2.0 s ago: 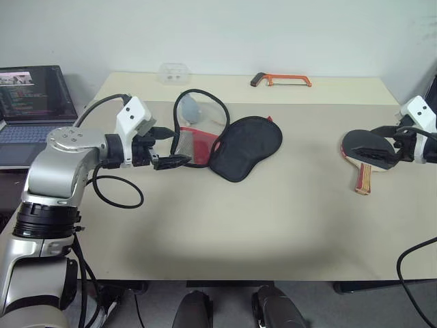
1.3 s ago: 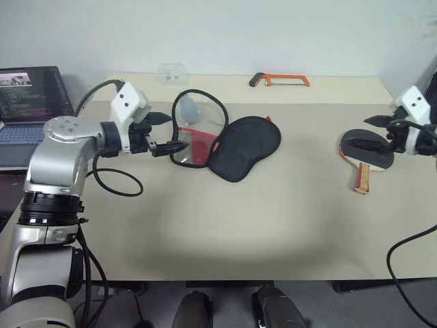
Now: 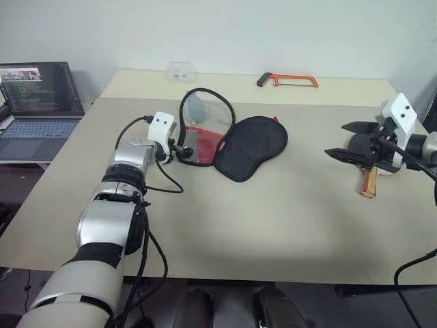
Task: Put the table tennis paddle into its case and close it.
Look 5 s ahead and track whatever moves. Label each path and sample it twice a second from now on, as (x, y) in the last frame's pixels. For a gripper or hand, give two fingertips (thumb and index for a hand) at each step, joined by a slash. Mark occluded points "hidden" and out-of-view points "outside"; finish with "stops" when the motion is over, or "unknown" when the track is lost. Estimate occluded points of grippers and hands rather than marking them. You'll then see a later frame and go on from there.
black and red paddle case: (232, 137) (236, 138) (241, 139) (255, 143) (264, 154) (275, 172) (272, 170) (268, 168) (261, 170) (256, 171) (254, 172)
blue and white plush keychain: (197, 108) (197, 108) (199, 109) (207, 115) (214, 120) (222, 128) (224, 129) (223, 130) (217, 134) (211, 139) (209, 139)
left gripper: (179, 141)/(192, 151) (190, 149)/(197, 152) (197, 155)/(201, 157) (226, 165)/(229, 167) (239, 179)/(241, 182) (249, 202)/(251, 204) (243, 196)/(244, 199) (235, 192)/(236, 195) (220, 181)/(231, 193) (209, 171)/(223, 189) (205, 168)/(217, 188)
right gripper: (341, 126)/(324, 151) (345, 126)/(327, 150) (345, 131)/(328, 154) (350, 134)/(333, 159) (350, 134)/(333, 159) (351, 137)/(333, 163) (351, 137)/(333, 163) (350, 137)/(333, 161) (367, 129)/(343, 144) (385, 138)/(359, 142) (381, 151)/(359, 153)

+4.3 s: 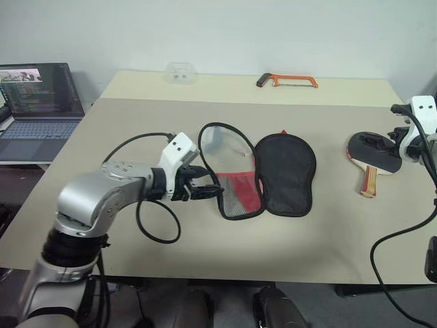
table tennis paddle: (374, 160) (372, 159) (370, 158) (366, 154) (345, 135) (302, 134) (267, 151) (284, 153) (290, 155) (289, 159) (287, 158)
left gripper: (210, 172)/(225, 189) (206, 169)/(220, 188) (202, 167)/(214, 187) (201, 164)/(211, 186) (206, 163)/(215, 184) (209, 163)/(218, 184) (213, 165)/(222, 187) (219, 162)/(226, 184) stops
right gripper: (387, 133)/(359, 137) (383, 146)/(359, 149) (378, 159)/(359, 160) (373, 165)/(358, 165) (355, 148)/(343, 147) (316, 150)/(305, 150) (282, 172)/(272, 173) (296, 174)/(283, 175) (301, 176)/(289, 177) (299, 182)/(287, 182) (298, 180)/(285, 181)

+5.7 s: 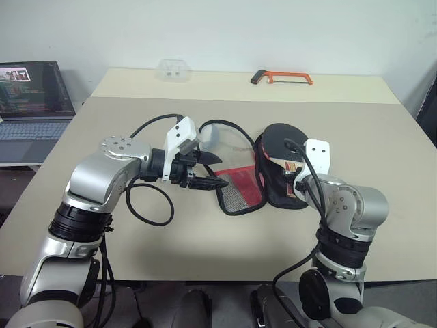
black and red paddle case: (257, 167) (257, 167) (257, 168) (255, 168) (254, 168) (261, 168) (271, 164) (283, 159) (282, 159) (283, 160) (279, 161)
table tennis paddle: (286, 152) (286, 158) (285, 160) (284, 160) (283, 161) (289, 162) stops
left gripper: (223, 161)/(229, 183) (222, 162)/(229, 184) (213, 159)/(221, 181) (198, 155)/(207, 175) (184, 150)/(193, 169) (198, 163)/(204, 175) (224, 150)/(226, 154) (305, 102)/(311, 106) (299, 101)/(304, 103) (305, 104)/(310, 106) (293, 104)/(297, 106)
right gripper: (297, 173)/(284, 173) (296, 180)/(284, 180) (298, 177)/(283, 182) (302, 168)/(282, 182) (305, 159)/(282, 182) (300, 151)/(283, 181) (305, 150)/(287, 178) (333, 129)/(309, 155) (339, 127)/(311, 151) (339, 120)/(311, 144) (351, 110)/(322, 134)

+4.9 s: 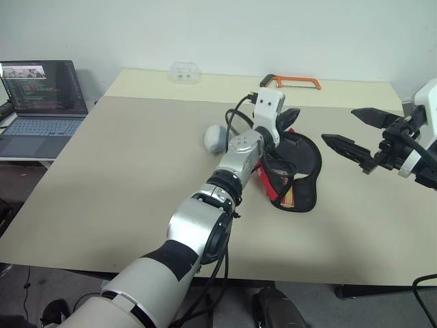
black and red paddle case: (280, 161) (277, 159) (265, 167) (263, 169) (278, 163) (287, 166) (290, 168) (290, 168) (290, 168) (287, 168) (284, 167)
left gripper: (296, 109)/(300, 110) (280, 86)/(285, 89) (217, 133)/(220, 136) (214, 165)/(216, 168) (245, 153)/(247, 156) (275, 163)/(277, 166) (276, 145)/(279, 149) (247, 153)/(253, 173) (233, 163)/(242, 188) (232, 166)/(241, 191) (232, 167)/(242, 193)
right gripper: (350, 111)/(321, 135) (354, 107)/(325, 130) (345, 108)/(319, 132) (338, 114)/(313, 139) (334, 115)/(310, 141) (346, 105)/(319, 131) (351, 145)/(327, 153) (326, 172)/(320, 173) (316, 183)/(314, 187) (304, 181)/(302, 189) (291, 178)/(290, 189)

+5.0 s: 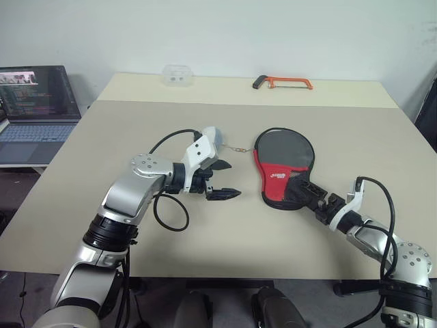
black and red paddle case: (284, 167) (282, 167) (288, 174) (291, 204) (287, 214) (283, 223) stops
table tennis paddle: (285, 161) (283, 161) (289, 167) (291, 195) (287, 204) (283, 212) stops
blue and white plush keychain: (212, 140) (210, 141) (219, 141) (227, 145) (227, 150) (228, 155) (228, 156) (228, 155) (228, 155) (227, 155) (231, 154)
left gripper: (232, 167)/(242, 193) (233, 166)/(242, 192) (232, 166)/(242, 192) (232, 165)/(242, 191) (233, 166)/(242, 192) (233, 167)/(242, 193) (230, 157)/(241, 182) (224, 141)/(239, 163) (220, 131)/(238, 150) (221, 147)/(235, 162) (227, 148)/(236, 162)
right gripper: (291, 178)/(290, 189) (288, 182)/(287, 189) (293, 195)/(292, 199) (300, 236)/(300, 241) (300, 247)/(299, 252) (299, 258)/(299, 263) (291, 238)/(290, 244) (283, 203)/(280, 206) (269, 187)/(266, 189) (263, 195)/(259, 197) (261, 195)/(258, 197)

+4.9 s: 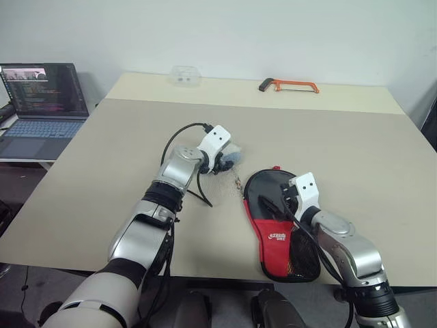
blue and white plush keychain: (229, 154) (241, 150) (253, 146) hidden hidden hidden hidden hidden hidden (294, 157) (297, 160)
white handheld controller: hidden hidden hidden hidden hidden (22, 109) (19, 143) hidden hidden hidden hidden
left gripper: (225, 148)/(234, 163) (236, 145)/(245, 158) (248, 143)/(256, 152) (259, 140)/(265, 149) (270, 138)/(275, 148) (283, 144)/(285, 153) (292, 149)/(293, 158) (297, 160)/(295, 169) (300, 168)/(298, 178) (302, 148)/(298, 170) (286, 129)/(287, 159)
right gripper: (262, 195)/(258, 197) (260, 197)/(257, 199) (259, 200)/(255, 202) (258, 201)/(254, 203) (257, 202)/(254, 204) (255, 206)/(252, 208) (255, 210)/(251, 213) (253, 210)/(250, 213) (252, 210)/(249, 213) (251, 211)/(248, 213) (254, 216)/(250, 218)
human hand on the left: outside outside outside outside outside (25, 126)/(36, 91) (15, 163)/(43, 134) (7, 178)/(27, 166) outside outside outside

